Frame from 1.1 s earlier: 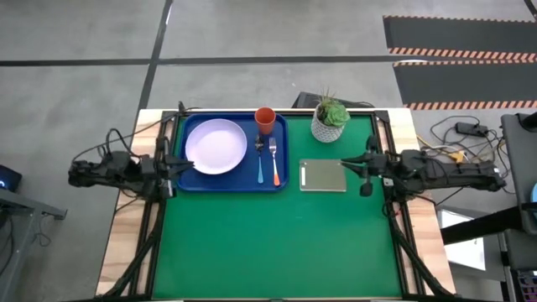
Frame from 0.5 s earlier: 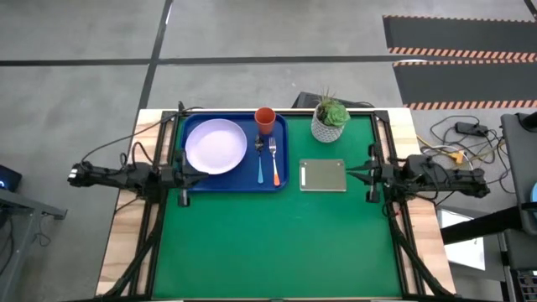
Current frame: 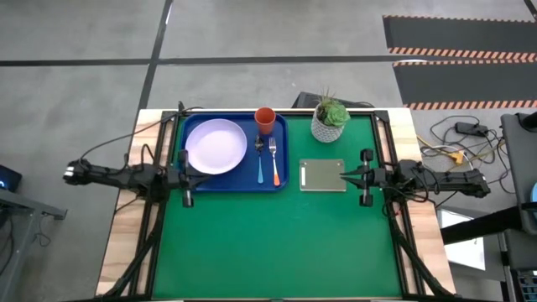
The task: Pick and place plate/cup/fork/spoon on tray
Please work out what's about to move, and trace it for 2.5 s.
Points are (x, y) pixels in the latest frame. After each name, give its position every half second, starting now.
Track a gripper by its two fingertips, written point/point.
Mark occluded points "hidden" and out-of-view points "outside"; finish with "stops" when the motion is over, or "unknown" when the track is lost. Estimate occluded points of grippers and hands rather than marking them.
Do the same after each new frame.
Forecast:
robot's left gripper: (212, 176)/(212, 176) (215, 179)/(215, 179) (218, 182)/(218, 182) stops

